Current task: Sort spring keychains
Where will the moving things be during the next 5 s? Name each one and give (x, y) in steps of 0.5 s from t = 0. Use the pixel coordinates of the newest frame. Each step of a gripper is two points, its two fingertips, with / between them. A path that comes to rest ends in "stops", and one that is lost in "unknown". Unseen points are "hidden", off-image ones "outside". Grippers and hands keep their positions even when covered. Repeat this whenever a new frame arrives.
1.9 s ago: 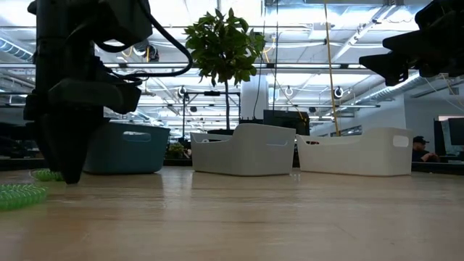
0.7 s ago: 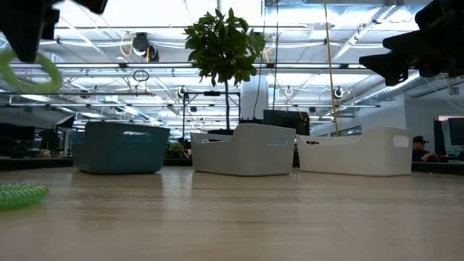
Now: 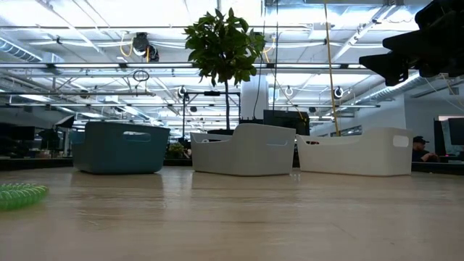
green spring coil keychain: hidden (30, 35) (106, 65) (112, 95) (117, 125) hidden hidden hidden hidden hidden hidden
robot's left gripper: outside (22, 21)/(22, 21) (102, 58)/(102, 58) (126, 85)/(126, 85) (118, 121)/(118, 121) (110, 151)/(111, 152) (115, 144)/(118, 147) (113, 104)/(119, 100) (94, 81)/(96, 66) (62, 91)/(41, 65) (55, 105)/outside

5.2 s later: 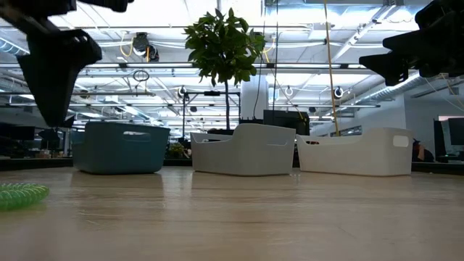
green spring coil keychain: (13, 196) (13, 196) (10, 194) (40, 172) (98, 112) (115, 76) (130, 82) (137, 90) hidden hidden hidden
robot's left gripper: (57, 125)/outside (70, 163)/outside (49, 193)/outside (49, 203)/(45, 204) (113, 114)/(112, 114) (111, 80)/(111, 80) (131, 90)/(131, 89) (130, 107)/(130, 107) (126, 138)/(126, 138) (118, 160)/(119, 160) (117, 157)/(126, 158)

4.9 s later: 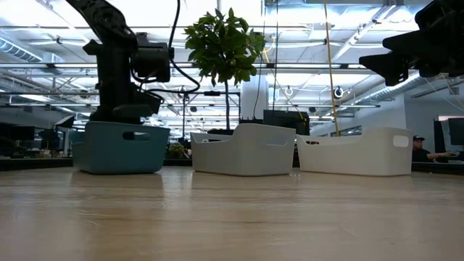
robot's left gripper: (117, 158)/(124, 160) (120, 133)/(132, 136) (127, 110)/(133, 110) (166, 54)/(162, 33) (165, 29)/(161, 9) (140, 38)/(138, 30) (131, 62)/(128, 59) (127, 77)/(121, 75) (123, 81)/(117, 80) (123, 79)/(118, 78) (124, 77)/(119, 76)

